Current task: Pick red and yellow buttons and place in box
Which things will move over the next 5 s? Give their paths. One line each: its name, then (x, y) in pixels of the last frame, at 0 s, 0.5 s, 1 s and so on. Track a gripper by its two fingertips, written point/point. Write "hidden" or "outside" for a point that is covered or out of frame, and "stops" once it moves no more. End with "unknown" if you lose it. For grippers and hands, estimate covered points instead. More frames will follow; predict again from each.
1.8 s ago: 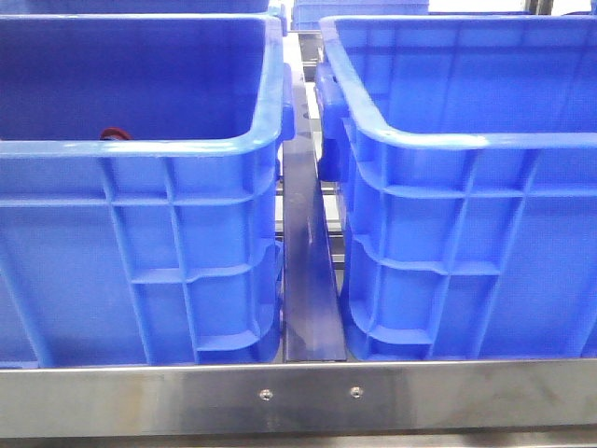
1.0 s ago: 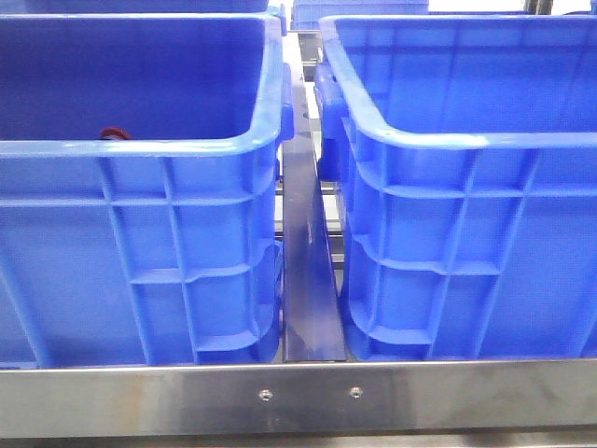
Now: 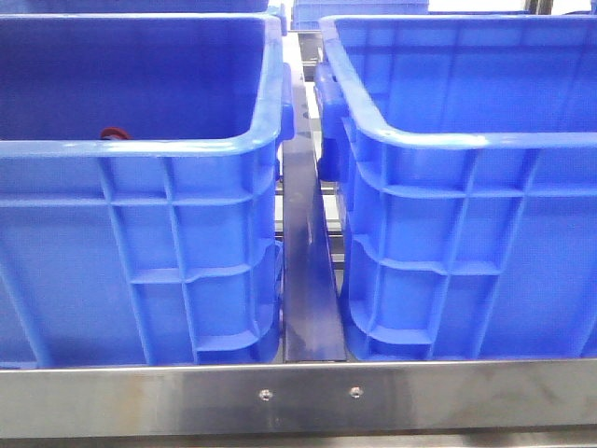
red mushroom push button: (113, 147) (113, 147) (113, 147) (113, 147) hidden (118, 147) (122, 74) (126, 2) hidden hidden hidden
robot's left gripper: outside outside outside (58, 104)/(107, 108) (82, 162)/(126, 169) (92, 167)/(119, 172) (86, 114)/(110, 118) outside outside stops

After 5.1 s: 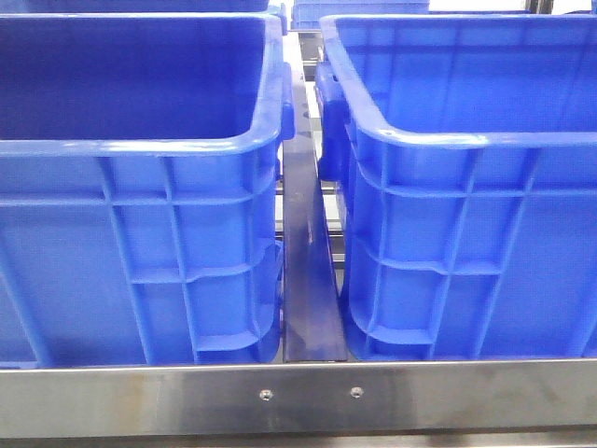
red mushroom push button: hidden hidden hidden hidden hidden hidden hidden hidden (540, 58) (514, 89) (489, 120)
robot's right gripper: outside outside outside outside outside outside outside outside outside (495, 60)/(535, 58) (481, 90)/(519, 87)

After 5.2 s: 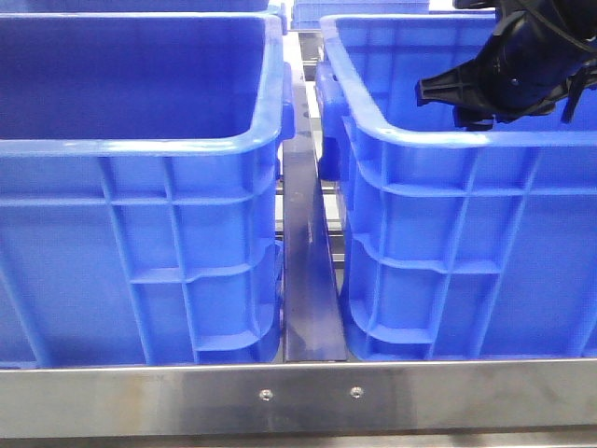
robot's right gripper: (481, 91)/(519, 88) (480, 91)/(519, 89) (475, 98)/(530, 98) outside outside outside outside outside outside stops

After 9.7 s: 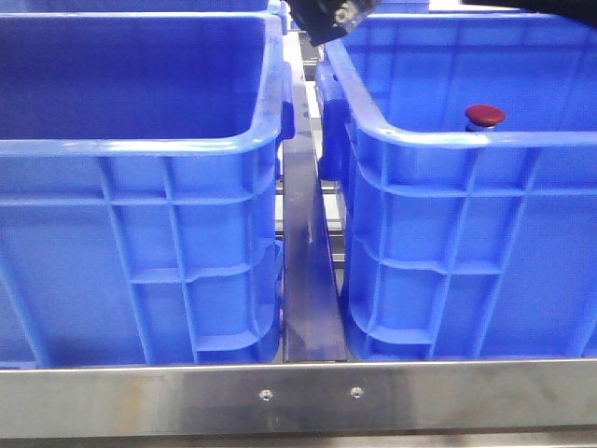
yellow mushroom push button: (328, 7) (330, 4) (354, 6) (384, 9) (435, 8) (486, 7) (534, 52) (581, 97) hidden hidden hidden
robot's right gripper: outside outside outside outside outside outside outside outside outside (594, 102)/outside (584, 120)/outside

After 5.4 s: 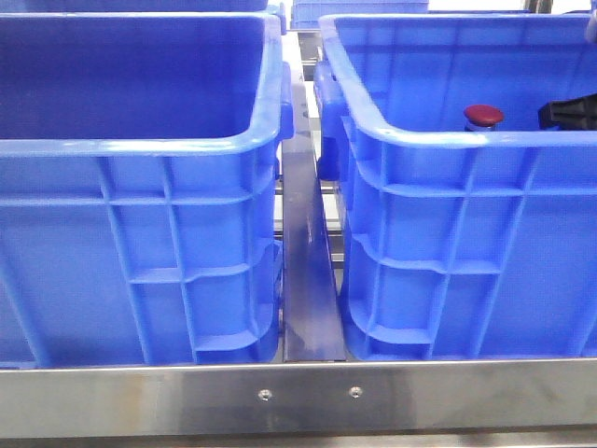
robot's right gripper: (585, 133)/outside outside outside outside outside outside stops

